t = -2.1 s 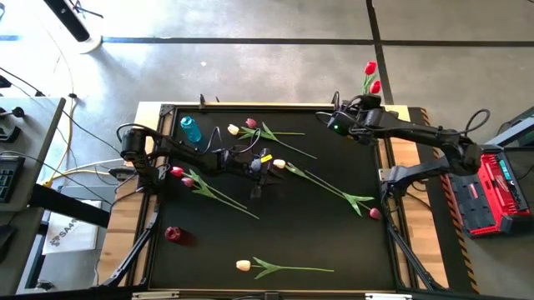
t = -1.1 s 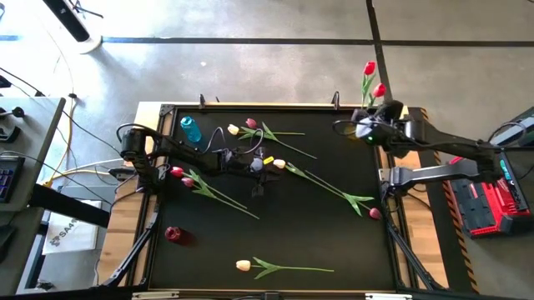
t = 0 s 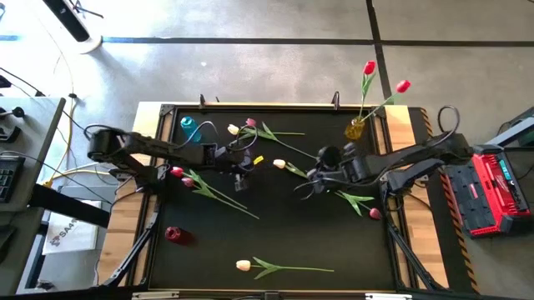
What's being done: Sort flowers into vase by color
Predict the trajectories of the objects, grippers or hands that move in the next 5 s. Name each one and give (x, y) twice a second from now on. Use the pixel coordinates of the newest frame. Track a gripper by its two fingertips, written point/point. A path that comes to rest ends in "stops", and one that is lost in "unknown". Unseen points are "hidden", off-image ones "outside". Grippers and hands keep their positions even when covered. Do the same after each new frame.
red tulip: (206, 187) (206, 187) (206, 187) (206, 187) (212, 185) (221, 185) (230, 187) (239, 189) (239, 190) (240, 189) (243, 184)
purple tulip: (217, 197) (217, 197) (217, 197) (216, 198) (214, 208) stops
left gripper: (260, 169)/(259, 176) (231, 180)/(224, 193) (221, 185)/(214, 200) (218, 189)/(214, 198) (221, 187)/(219, 191) (227, 185)/(225, 189) (232, 186)/(231, 190) (238, 187)/(236, 191) (225, 180)/(220, 193) (224, 178)/(219, 193) (226, 176)/(222, 191)
right gripper: (318, 173)/(321, 160) (292, 185)/(295, 170) (276, 188)/(279, 172) (275, 189)/(278, 173) (275, 191)/(278, 175) (274, 193)/(278, 177) (272, 195)/(277, 180) (270, 197)/(275, 182) (254, 202)/(260, 189) (250, 200)/(255, 191) (253, 192)/(255, 189)

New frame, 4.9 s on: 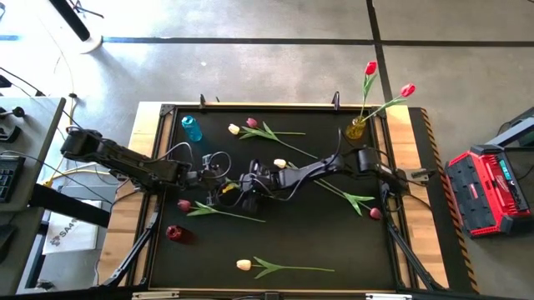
red tulip: (240, 187) (254, 174) (269, 162) (277, 159) (276, 170) (278, 175) (267, 172) (275, 177) (278, 178) (277, 176) (287, 164)
left gripper: (224, 176)/(219, 192) (237, 175)/(234, 189) (251, 175)/(249, 187) (265, 174)/(264, 186) (279, 173)/(278, 189) (284, 174)/(280, 188) (282, 179)/(280, 184) stops
right gripper: (250, 194)/(252, 191) (264, 182)/(265, 179) (277, 170)/(278, 168) (284, 167)/(285, 164) (282, 175)/(283, 172) (282, 178)/(283, 175) (279, 180)/(280, 169) (279, 174)/(284, 164) (284, 177)/(287, 166) (276, 180)/(279, 168) (286, 166)/(287, 163)

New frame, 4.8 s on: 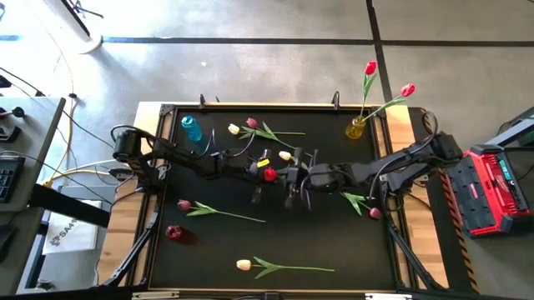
red tulip: (277, 175) (302, 148) (356, 104) (367, 91) (371, 87) (370, 94) (371, 96) (370, 99) (369, 102) stops
right gripper: (276, 176)/(277, 172) (300, 152)/(302, 149) (352, 112)/(355, 108) (363, 97)/(366, 94) (367, 93)/(371, 91) (366, 100)/(369, 99) (367, 101)/(371, 100) (366, 105)/(369, 103) (364, 108)/(371, 105) (364, 109)/(374, 103) (365, 108)/(376, 100)

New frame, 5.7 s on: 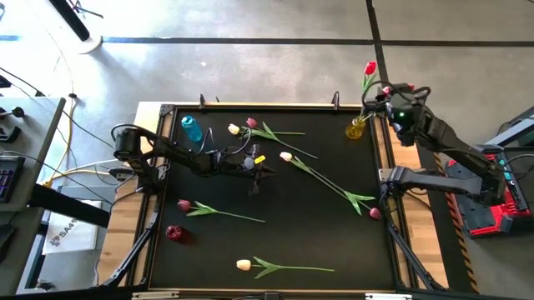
red tulip: (371, 108) (369, 118) stops
left gripper: (279, 172)/(279, 175) (279, 172)/(279, 175) (278, 171)/(277, 174) (270, 168)/(270, 171) (262, 172)/(261, 175) (255, 179)/(253, 184) (243, 185)/(241, 190) (239, 186)/(237, 190) (241, 183)/(239, 187) (243, 182)/(242, 186) (246, 185)/(244, 189)
right gripper: (366, 107)/(379, 96) (368, 105)/(381, 93) (349, 111)/(361, 98) (321, 139)/(330, 128) (309, 171)/(317, 159) (304, 197)/(309, 182) (287, 209)/(290, 193) (282, 202)/(287, 187) (292, 188)/(298, 174) (301, 176)/(308, 165) (302, 174)/(307, 166)

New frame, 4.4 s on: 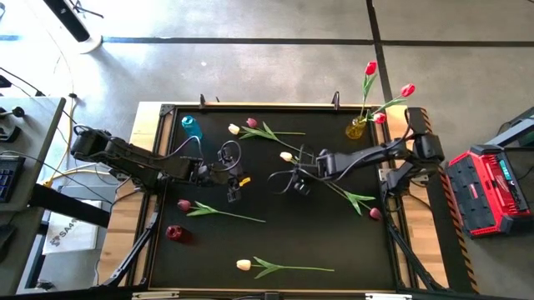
peach tulip: (312, 173) (311, 173) (309, 173) (297, 167) (282, 162) (277, 161) (279, 159) (275, 163) (273, 163) (273, 163) (257, 144)
left gripper: (243, 181)/(241, 185) (246, 184)/(244, 188) (248, 188)/(247, 192) (255, 186)/(253, 191) (269, 171)/(268, 181) (275, 163)/(274, 176) (277, 160)/(277, 173) (276, 161)/(275, 173) (276, 166)/(275, 173) (277, 168)/(276, 172) (259, 150)/(259, 153)
right gripper: (300, 177)/(308, 164) (302, 175)/(308, 166) (304, 172)/(307, 168) (296, 167)/(298, 164) (280, 160)/(282, 157) (277, 162)/(278, 159) (280, 163)/(282, 159) (276, 165)/(277, 162) (273, 165)/(274, 162) (273, 168)/(275, 160) (277, 171)/(282, 160)

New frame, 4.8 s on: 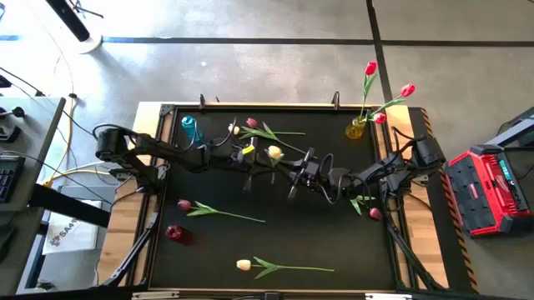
peach tulip: (275, 163) (230, 117) (195, 94) (195, 94) (196, 94) (197, 93) (186, 86) (178, 85) (184, 96) (187, 102) (187, 103)
left gripper: (277, 167)/(276, 171) (232, 123)/(233, 126) (199, 101)/(200, 104) (198, 100)/(200, 104) (199, 100)/(201, 103) (201, 98)/(203, 102) (189, 92)/(191, 95) (180, 92)/(183, 95) (185, 102)/(188, 104) (184, 109)/(192, 118) (180, 110)/(192, 123)
right gripper: (275, 171)/(279, 159) (281, 170)/(287, 162) (285, 167)/(291, 162) stops

